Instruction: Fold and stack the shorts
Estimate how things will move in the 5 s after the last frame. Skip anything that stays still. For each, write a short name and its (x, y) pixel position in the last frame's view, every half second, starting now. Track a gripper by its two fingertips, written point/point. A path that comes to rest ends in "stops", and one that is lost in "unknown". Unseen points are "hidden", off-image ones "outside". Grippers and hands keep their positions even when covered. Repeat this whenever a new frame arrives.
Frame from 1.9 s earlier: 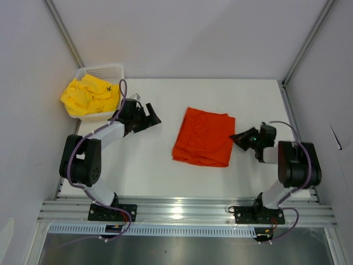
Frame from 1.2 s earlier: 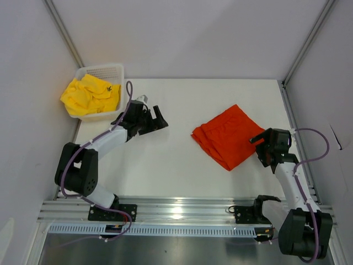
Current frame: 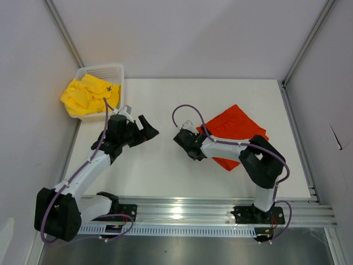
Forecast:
red shorts: (229, 136) (231, 136) (241, 137) (260, 151) (263, 166) (271, 167) stops
robot's left gripper: (144, 139)/(158, 132) (142, 142)/(156, 135) (142, 142)/(156, 135) (142, 142)/(156, 135) (142, 144)/(155, 138) (140, 145)/(153, 139) (132, 144)/(147, 136) (119, 136)/(133, 125) (96, 119)/(104, 101) (79, 102)/(86, 84) (71, 115)/(78, 99)
robot's right gripper: (201, 150)/(214, 140) (203, 142)/(214, 131) (216, 138)/(217, 138) (237, 154)/(237, 154) (241, 156)/(241, 156) (236, 149)/(250, 150) (220, 136)/(239, 138) (214, 146)/(232, 146) (210, 147)/(227, 145) stops

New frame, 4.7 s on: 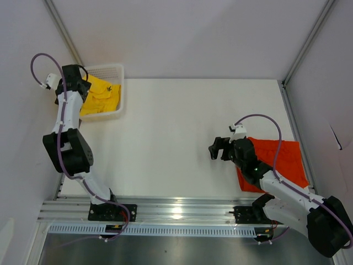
yellow shorts: (90, 96) (93, 94) (95, 93) (107, 95) (170, 116) (165, 149) (159, 147) (157, 146) (156, 146) (156, 141) (158, 139)
robot's left gripper: (77, 107)/(84, 90) (68, 114)/(74, 100) (71, 102)/(71, 102) (99, 61)/(99, 61) (123, 58)/(123, 58) (157, 126)/(157, 126) (141, 114)/(156, 105) (142, 150)/(159, 147) (152, 172)/(169, 176) (162, 174)/(177, 181) (172, 168)/(186, 176)
robot's right gripper: (210, 147)/(226, 146) (209, 148)/(226, 146) (209, 149)/(226, 147) (209, 149)/(226, 147) (209, 149)/(226, 147) (213, 145)/(230, 144) (201, 155)/(215, 150) (190, 162)/(200, 156) (193, 156)/(193, 156) (195, 125)/(195, 125) (199, 130)/(199, 130)

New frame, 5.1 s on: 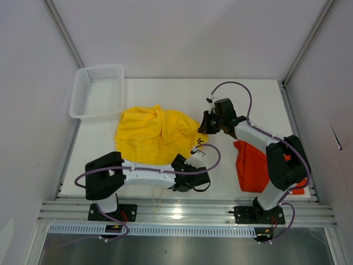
yellow shorts: (158, 139) (159, 139) (160, 139) (161, 139) (161, 139) (162, 140) (162, 141) (163, 141) (163, 143) (164, 146) (165, 149)
robot's left gripper: (173, 168)/(187, 177) (175, 166)/(188, 174) (171, 161)/(187, 168) (172, 166)/(187, 174) (173, 168)/(185, 174) (177, 171)/(184, 175) (174, 172)/(185, 179) (181, 175)/(182, 175) (176, 171)/(176, 171) (159, 175)/(159, 175) (165, 192)/(165, 192)
robot's right gripper: (199, 131)/(199, 131) (203, 129)/(203, 129) (206, 129)/(206, 129) (204, 128)/(204, 128) (204, 129)/(204, 129) (204, 129)/(204, 129) (204, 129)/(204, 129) (204, 129)/(204, 129) (207, 118)/(207, 118) (225, 109)/(232, 118) (207, 125)/(218, 128)

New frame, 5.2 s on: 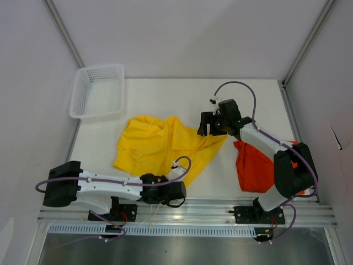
robot's left gripper: (167, 195)/(167, 195) (168, 198)/(168, 198) (165, 199)/(165, 199) (165, 199)/(165, 199) (164, 200)/(164, 200) (153, 199)/(153, 199) (144, 198)/(144, 198) (142, 197)/(142, 197) (142, 196)/(142, 196) (142, 196)/(142, 196) (147, 192)/(147, 192)
robot's right gripper: (199, 132)/(212, 131) (194, 145)/(207, 138) (189, 155)/(199, 145) (194, 136)/(194, 136) (212, 103)/(224, 104) (219, 127)/(228, 131) (219, 140)/(219, 141) (217, 141)/(220, 142) (223, 146)/(225, 147) (226, 147)/(226, 147) (229, 121)/(229, 121)

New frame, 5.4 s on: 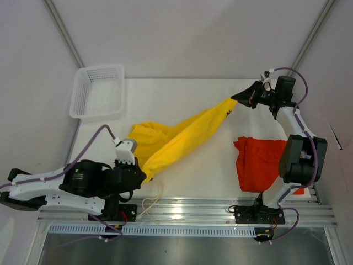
yellow shorts: (174, 138) (184, 127) (191, 113) (184, 98) (180, 92) (189, 123) (194, 125) (195, 89) (168, 142) (189, 163) (188, 168)
robot's left gripper: (145, 175)/(145, 175) (128, 135)/(128, 135) (130, 108)/(130, 108) (119, 85)/(119, 85) (105, 91)/(105, 91) (79, 91)/(79, 91) (88, 76)/(88, 76) (128, 64)/(128, 64) (40, 115)/(40, 115) (127, 82)/(127, 82) (147, 126)/(147, 126)
robot's right gripper: (232, 97)/(232, 97) (243, 64)/(243, 64) (253, 46)/(253, 46) (256, 41)/(256, 41) (262, 36)/(262, 36) (292, 55)/(292, 55) (299, 49)/(299, 49) (284, 33)/(284, 33) (305, 142)/(305, 142) (276, 78)/(276, 78) (251, 125)/(251, 125)

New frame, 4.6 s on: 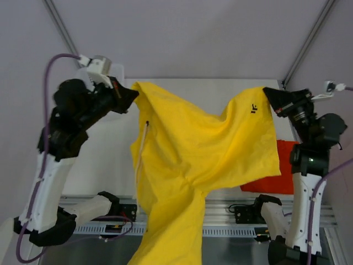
yellow shorts: (194, 165) (187, 169) (185, 159) (183, 146) (183, 142) (183, 142) (184, 142) (187, 144) (190, 145) stops
robot's left gripper: (137, 91)/(137, 91) (149, 123)/(149, 123) (150, 110)/(150, 110) (143, 99)/(148, 99) (137, 96)/(154, 95) (137, 116)/(154, 116) (137, 125)/(153, 125) (139, 130)/(149, 130) (145, 132)/(145, 132) (142, 130)/(142, 130) (140, 135)/(153, 133)
robot's right gripper: (266, 88)/(266, 88) (251, 123)/(251, 123) (247, 104)/(247, 104) (237, 87)/(237, 88) (238, 83)/(244, 94) (207, 106)/(219, 111) (201, 136)/(213, 139) (204, 141)/(215, 143) (207, 138)/(217, 141) (210, 142)/(220, 144) (208, 142)/(218, 144)

